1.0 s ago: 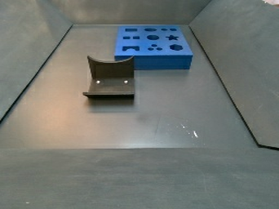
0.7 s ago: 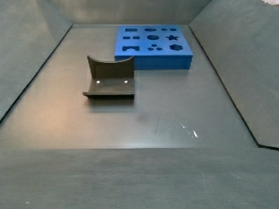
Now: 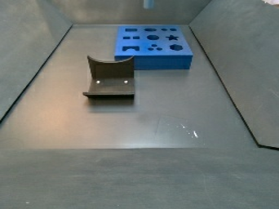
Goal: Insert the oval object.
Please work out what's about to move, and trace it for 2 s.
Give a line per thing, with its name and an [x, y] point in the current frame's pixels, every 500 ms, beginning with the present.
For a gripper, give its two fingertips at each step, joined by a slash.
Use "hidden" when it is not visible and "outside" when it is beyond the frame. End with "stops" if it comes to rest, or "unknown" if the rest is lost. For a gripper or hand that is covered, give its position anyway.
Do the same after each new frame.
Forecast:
light blue oval peg: [149, 4] [150, 10] [151, 12] [152, 14] [151, 15]
robot gripper: outside [154, 1]/[147, 0] [154, 7]/[149, 4] [153, 12]/[152, 9] [152, 13]/[151, 10]

